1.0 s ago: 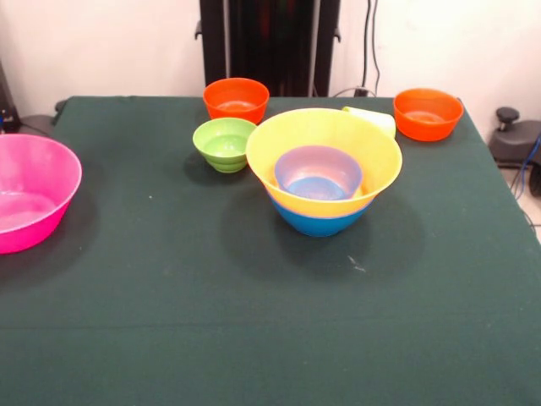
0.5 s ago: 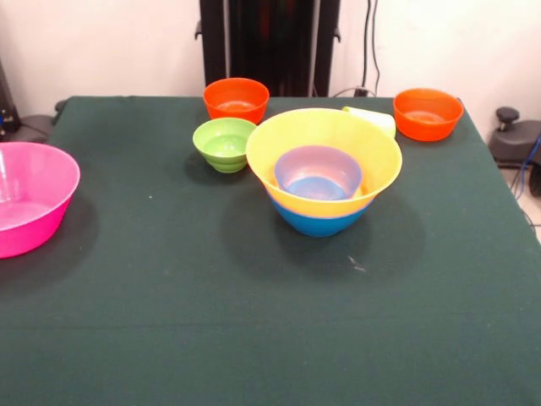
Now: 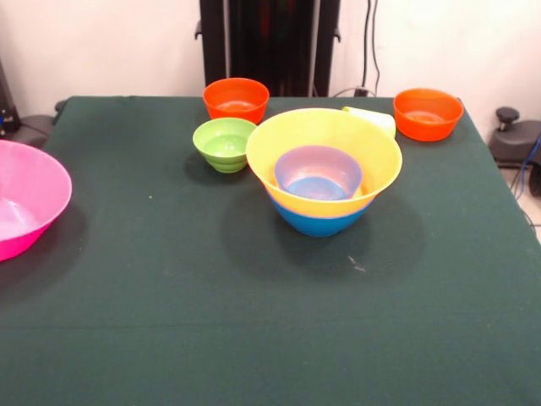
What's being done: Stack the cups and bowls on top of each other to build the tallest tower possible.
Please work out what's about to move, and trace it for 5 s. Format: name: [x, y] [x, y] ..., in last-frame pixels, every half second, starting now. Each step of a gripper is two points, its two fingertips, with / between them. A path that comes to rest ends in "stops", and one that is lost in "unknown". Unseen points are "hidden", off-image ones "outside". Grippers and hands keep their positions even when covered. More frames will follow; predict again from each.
large pink bowl: [7, 199] [3, 171] [5, 162] [20, 125] [41, 49] [28, 17] [50, 15] [93, 23] [123, 29] [158, 38] [217, 59]
gripper: outside outside outside outside outside outside outside [30, 17]/[30, 17] [64, 20]/[64, 20] [90, 26]/[90, 26] [149, 48]/[149, 48]

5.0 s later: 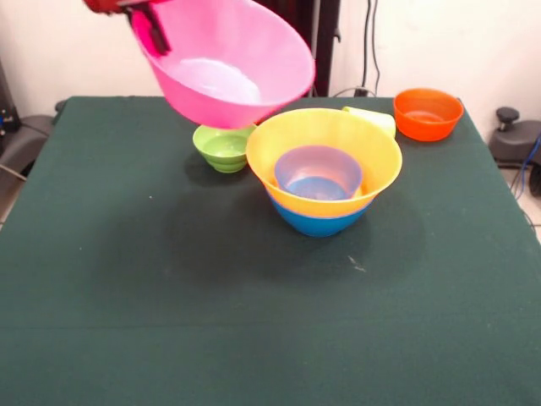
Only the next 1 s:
large pink bowl: [223, 61] [273, 88] [305, 106]
gripper: [168, 57]/[168, 57] [216, 83]/[216, 83] [246, 102]/[246, 102]

